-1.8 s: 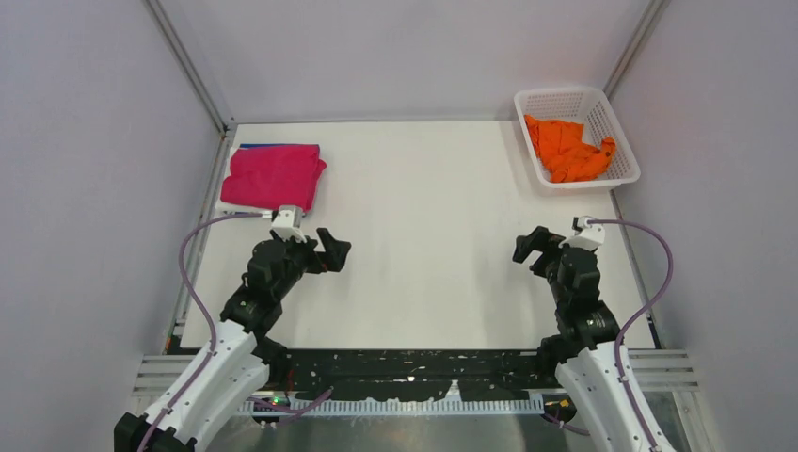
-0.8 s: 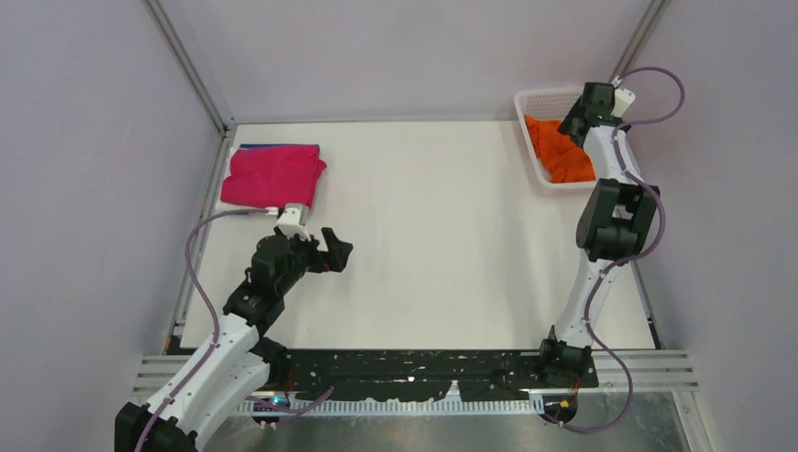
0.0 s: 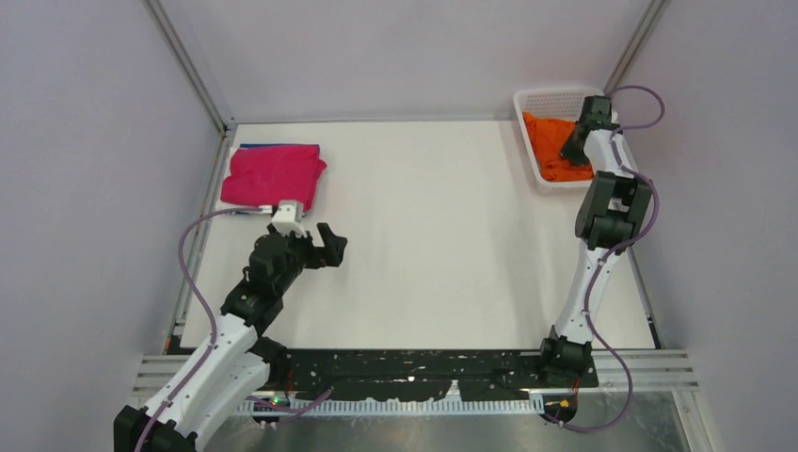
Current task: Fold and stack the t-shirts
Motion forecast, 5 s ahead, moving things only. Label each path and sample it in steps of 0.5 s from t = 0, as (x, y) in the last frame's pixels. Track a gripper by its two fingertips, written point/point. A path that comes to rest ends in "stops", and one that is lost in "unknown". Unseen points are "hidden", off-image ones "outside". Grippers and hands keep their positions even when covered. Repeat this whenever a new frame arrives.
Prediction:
orange t-shirt: (565, 149) (532, 127) (486, 127) (428, 208) (440, 236) (440, 236) (443, 236) (443, 236) (443, 238) (452, 244) (474, 258)
robot's left gripper: (311, 237)/(344, 238) (310, 237)/(343, 238) (306, 239)/(338, 239) (292, 245)/(324, 238) (330, 268)/(359, 261) (368, 265)/(390, 263) (379, 267)/(392, 267) (378, 274)/(378, 274) (374, 255)/(374, 255) (329, 209)/(330, 209) (252, 218)/(252, 218)
robot's right gripper: (564, 159)/(567, 160) (597, 53)/(601, 54) (497, 84)/(500, 83) (478, 205)/(511, 205) (507, 234)/(543, 245) (492, 267)/(524, 277) (489, 266)/(521, 275) (485, 271)/(512, 279) (503, 255)/(504, 256) (577, 193)/(578, 194) (669, 209)/(671, 209)

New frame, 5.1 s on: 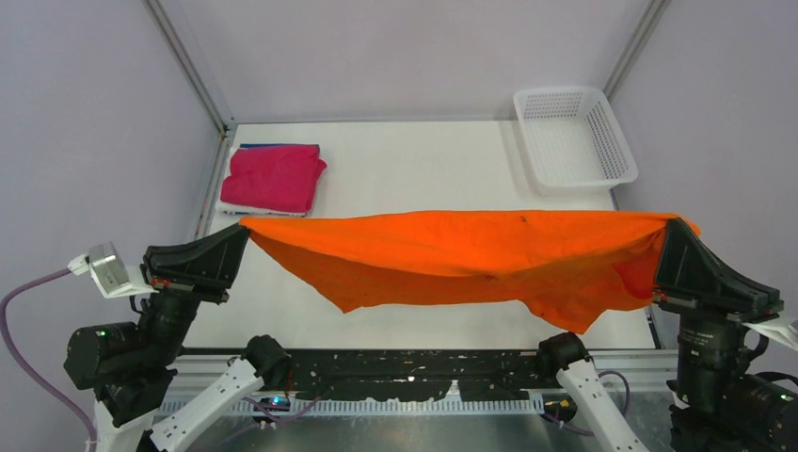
orange t-shirt: (476, 261) (464, 268) (454, 271) (446, 273) stops
robot's left gripper: (249, 219)/(249, 219) (276, 192)/(277, 192) (318, 209)/(318, 209) (310, 191)/(343, 179) (347, 254)/(378, 248) (353, 258)/(383, 252) stops
robot's right gripper: (675, 213)/(677, 212) (636, 182)/(638, 183) (534, 208)/(537, 209) (512, 178)/(544, 192) (482, 251)/(513, 261) (479, 256)/(510, 267) (471, 246)/(501, 258) (469, 234)/(497, 246) (481, 247)/(511, 257) (488, 257)/(506, 262) (492, 260)/(499, 262)

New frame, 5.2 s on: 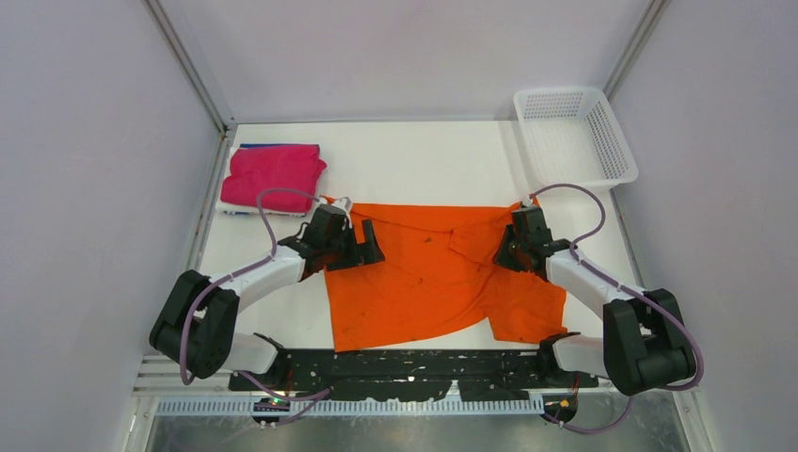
orange t-shirt: (443, 271) (443, 271) (443, 272) (447, 260) (445, 230) (446, 228) (446, 228) (446, 228) (446, 228) (438, 230) (434, 231)
robot's left gripper: (353, 262)/(383, 257) (353, 263)/(383, 257) (351, 257)/(382, 252) (349, 260)/(381, 256) (348, 260)/(380, 256) (345, 253)/(377, 248) (333, 309)/(364, 307) (342, 312)/(360, 310) (353, 309)/(354, 309) (326, 299)/(327, 299) (319, 297)/(319, 296)
robot's right gripper: (493, 259)/(498, 261) (497, 255)/(499, 255) (488, 210)/(490, 210) (484, 154)/(485, 155) (472, 115)/(487, 124) (465, 111)/(493, 118) (484, 196)/(516, 206) (509, 225)/(543, 238) (517, 229)/(551, 244) (513, 259)/(547, 273) (494, 307)/(533, 314)

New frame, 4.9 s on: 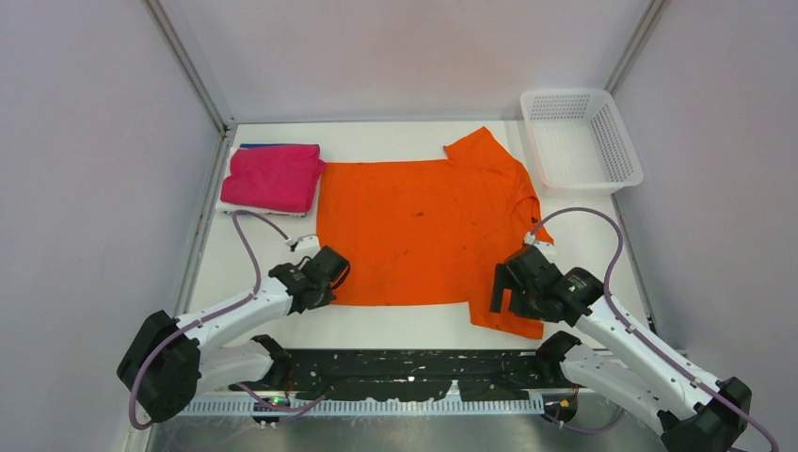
robot's left gripper: (319, 296)/(319, 296) (320, 294)/(320, 294) (319, 294)/(320, 294) (315, 298)/(316, 298) (316, 305)/(317, 304) (320, 283)/(321, 282) (318, 252)/(319, 252) (306, 235)/(336, 221) (316, 226)/(348, 211) (338, 247)/(366, 233) (336, 249)/(365, 235)
robot's right gripper: (493, 306)/(532, 313) (488, 317)/(523, 326) (495, 321)/(516, 326) (499, 331)/(501, 331) (497, 325)/(499, 325) (497, 286)/(499, 286) (496, 252)/(498, 252) (490, 225)/(504, 226) (475, 211)/(508, 213) (464, 252)/(496, 254) (503, 218)/(534, 229)

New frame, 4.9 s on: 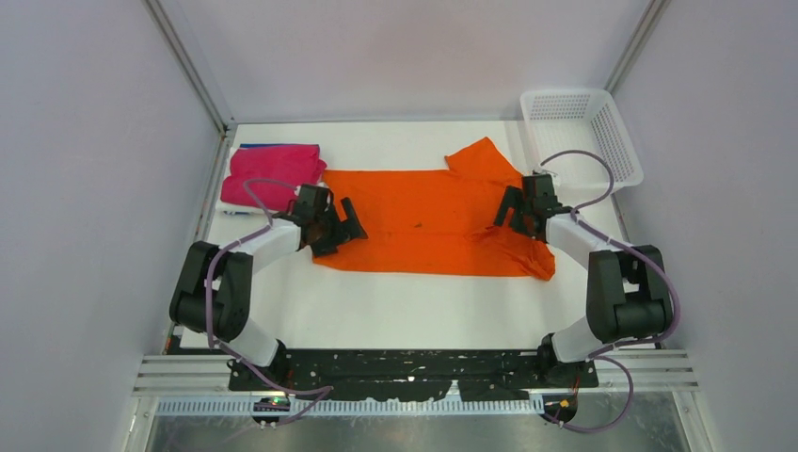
orange t-shirt: (434, 217) (434, 217) (435, 217) (436, 216) (436, 216) (436, 216) (441, 226) (447, 247) (450, 264) (450, 270) (449, 271)
robot's left gripper: (336, 249)/(365, 235) (335, 249)/(363, 235) (335, 249)/(363, 235) (332, 251)/(361, 238) (328, 246)/(358, 232) (350, 250)/(380, 239) (353, 261)/(382, 252) (359, 293)/(389, 285) (361, 315)/(392, 308) (346, 315)/(379, 309) (317, 255)/(350, 241)
robot's right gripper: (499, 221)/(531, 231) (502, 206)/(534, 219) (485, 252)/(517, 263) (503, 236)/(535, 248) (516, 222)/(551, 231) (486, 228)/(517, 237) (487, 242)/(517, 253) (499, 271)/(530, 288) (510, 294)/(543, 312) (511, 276)/(544, 293) (502, 243)/(535, 254)

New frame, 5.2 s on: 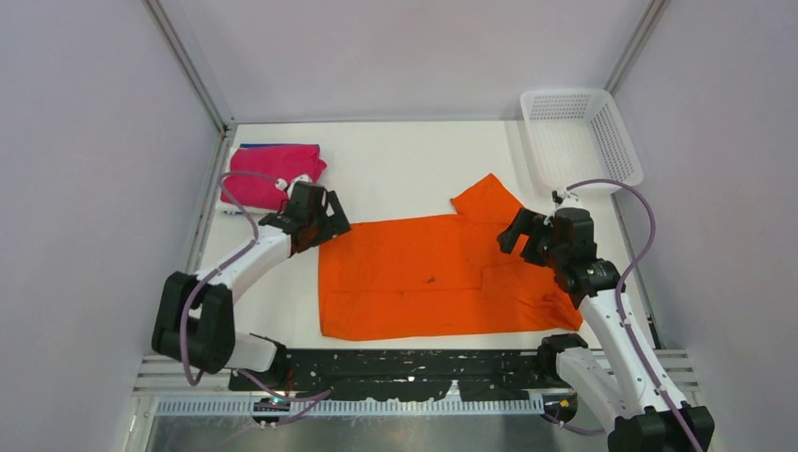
robot's left gripper: (315, 241)/(347, 227) (316, 224)/(347, 211) (323, 223)/(350, 213) (328, 226)/(343, 220) (327, 233)/(335, 230) (330, 232)/(330, 231) (333, 227)/(334, 227) (336, 227)/(337, 227) (336, 227)/(336, 227) (335, 235)/(335, 235) (335, 248)/(336, 248)
robot's right gripper: (499, 238)/(531, 248) (498, 236)/(530, 245) (499, 235)/(532, 244) (500, 236)/(533, 245) (500, 236)/(533, 245) (495, 227)/(527, 236) (475, 164)/(507, 170) (469, 166)/(498, 171) (482, 180)/(495, 182) (491, 192)/(493, 192) (518, 220)/(520, 220)

